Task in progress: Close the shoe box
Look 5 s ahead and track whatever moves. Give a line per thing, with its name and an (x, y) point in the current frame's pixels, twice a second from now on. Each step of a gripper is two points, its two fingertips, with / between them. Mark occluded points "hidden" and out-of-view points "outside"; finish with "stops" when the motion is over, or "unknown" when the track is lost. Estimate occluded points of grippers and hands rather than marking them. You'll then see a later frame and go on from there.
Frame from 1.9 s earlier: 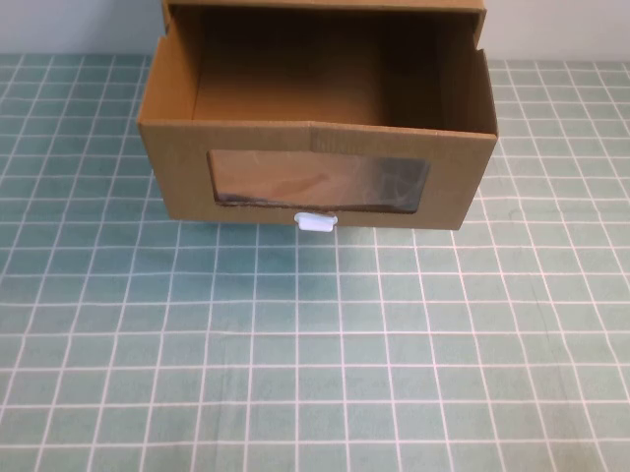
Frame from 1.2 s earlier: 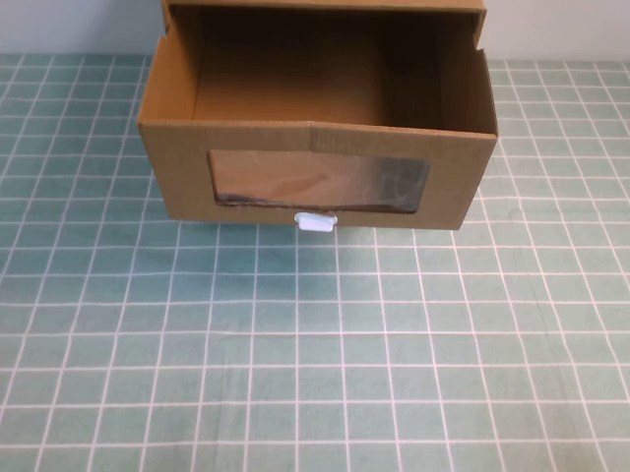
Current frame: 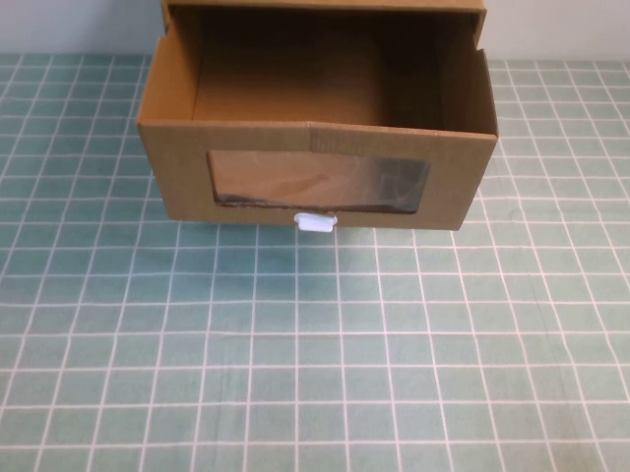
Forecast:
brown cardboard shoe box drawer: (318, 118) (318, 118) (318, 119) (319, 120) (319, 120) (319, 120) (319, 120) (321, 118) (322, 104) (323, 97) (322, 92)
left gripper: outside (49, 165)/(49, 179) outside outside outside outside outside outside (222, 0)/(222, 6) stops
right gripper: outside outside outside outside outside outside (446, 248)/(447, 264) (347, 164)/(348, 181) (312, 87)/(312, 106) (315, 62)/(315, 83) (322, 49)/(322, 71)

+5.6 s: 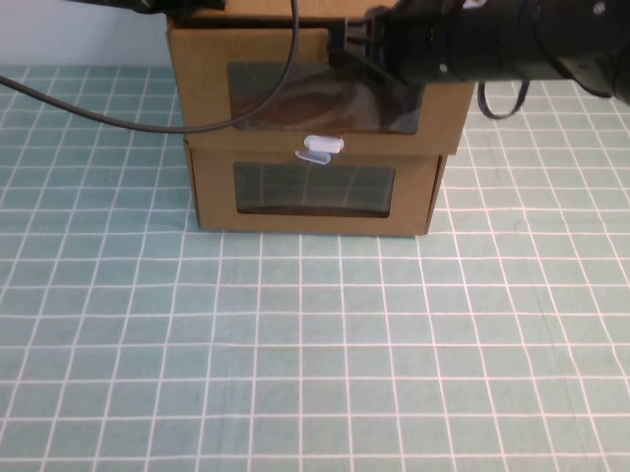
brown cardboard shoe box drawer: (322, 87) (322, 79) (323, 72) (323, 65) stops

